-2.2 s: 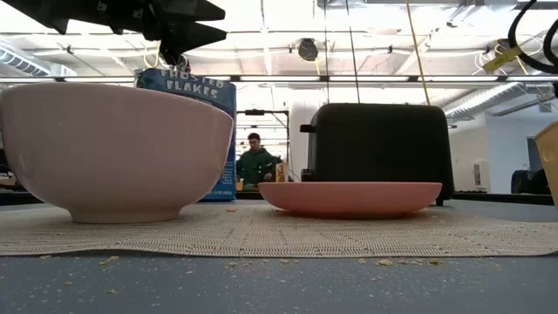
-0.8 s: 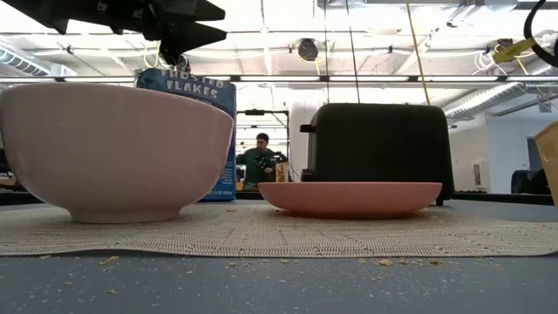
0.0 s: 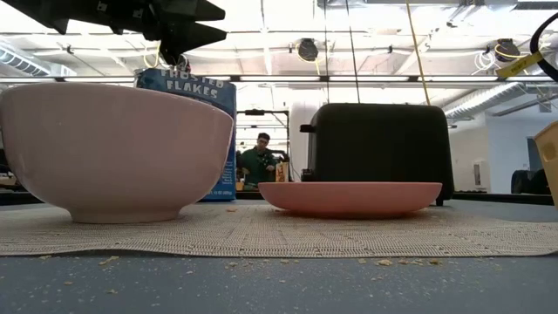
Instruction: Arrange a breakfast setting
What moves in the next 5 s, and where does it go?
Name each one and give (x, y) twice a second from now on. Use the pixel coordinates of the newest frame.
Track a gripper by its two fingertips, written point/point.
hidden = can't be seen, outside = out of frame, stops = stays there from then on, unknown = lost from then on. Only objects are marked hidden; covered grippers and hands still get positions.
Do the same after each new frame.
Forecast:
red apple: hidden hidden hidden hidden hidden (406, 17) (383, 30) (378, 28) (376, 27) (366, 30) (355, 19)
robot's left gripper: (227, 34)/(225, 15) (227, 34)/(225, 15) (227, 34)/(225, 15) (227, 34)/(225, 15) (227, 34)/(225, 15) (229, 21)/(226, 2) outside outside outside outside outside/(364, 1)
robot's right gripper: outside outside outside outside outside (411, 3)/(417, 34) (393, 17)/(391, 44) (390, 15)/(387, 41) (389, 14)/(386, 39) (379, 21)/(376, 46) (366, 7)/(362, 33)

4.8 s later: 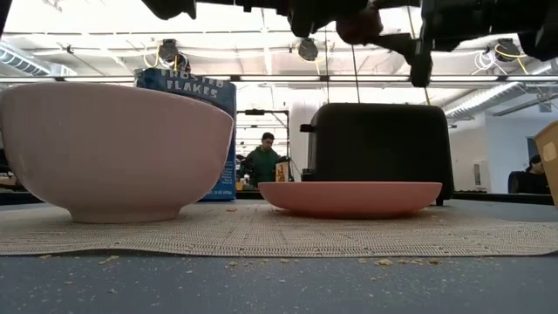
red apple: (358, 22) (348, 12) (348, 12) (348, 12) (348, 12) (348, 12) (348, 12) (348, 11) (339, 10) (301, 10) (274, 64)
robot's left gripper: outside/(365, 0) outside/(363, 3) outside/(362, 5) outside/(357, 15) outside/(354, 13) outside/(353, 11) outside/(353, 11) outside/(353, 11) outside/(347, 6) outside (266, 65)/(283, 48)
robot's right gripper: (371, 11)/(367, 36) (360, 0)/(356, 27) (360, 0)/(356, 27) (360, 0)/(356, 27) outside/(355, 28) outside/(355, 28) outside/(355, 28) outside/(355, 32) outside/(356, 38) (350, 12)/(358, 43) (348, 30)/(358, 54)

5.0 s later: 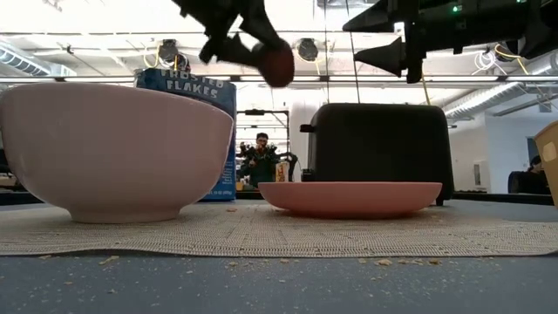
red apple: (274, 64) (269, 129) (269, 177) (269, 180) (269, 180) (269, 180) (269, 180) (271, 182) (272, 185) stops
robot's left gripper: (266, 65)/(283, 48) (260, 127)/(280, 115) (257, 172)/(278, 165) (257, 173)/(278, 166) (258, 173)/(279, 166) (258, 173)/(278, 166) (258, 173)/(279, 166) (256, 173)/(281, 165) (259, 171)/(287, 161) (277, 159)/(300, 150) (287, 147)/(293, 155)

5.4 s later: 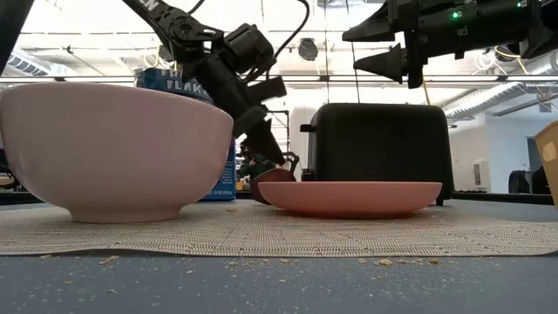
red apple: (274, 187) (274, 186) (276, 187) (282, 181) (295, 101) (284, 83) (287, 68) (289, 59) (294, 70) (306, 97) (316, 119)
robot's left gripper: (282, 154)/(283, 162) (284, 177)/(281, 185) (280, 186)/(281, 191) (284, 184)/(291, 183) (295, 111)/(307, 100) (285, 90)/(296, 74) (290, 67)/(299, 48) (291, 67)/(299, 48) (291, 69)/(299, 50) (288, 82)/(300, 57) (287, 87)/(300, 58)
robot's right gripper: (347, 40)/(357, 62) (347, 41)/(357, 62) (347, 43)/(358, 64) (347, 40)/(357, 65) (340, 18)/(340, 50) (319, 40)/(324, 63) (304, 48)/(307, 73) (300, 48)/(301, 69) (300, 52)/(301, 70) (306, 63)/(305, 80) (324, 101)/(322, 115)

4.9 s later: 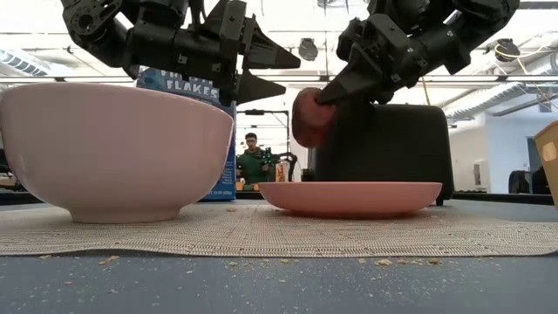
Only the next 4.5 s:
red apple: (315, 118) (325, 130) (325, 131) (323, 129) (324, 131) (324, 132) (324, 132) (320, 121) (306, 117) (284, 133)
robot's left gripper: (286, 89)/(299, 63) (301, 88)/(317, 57) (302, 102)/(315, 79) (313, 123)/(328, 104) (316, 119)/(327, 104) (317, 117)/(325, 106) (317, 117)/(325, 106) (313, 109)/(323, 98) (299, 96)/(308, 87) (273, 122)/(285, 116)
robot's right gripper: (323, 100)/(322, 114) (331, 113)/(328, 123) (338, 122)/(332, 129) (329, 109)/(323, 116) (333, 115)/(327, 122) (333, 115)/(327, 122) (332, 113)/(325, 121) (332, 110)/(323, 120) (343, 71)/(338, 78) (357, 36)/(351, 49)

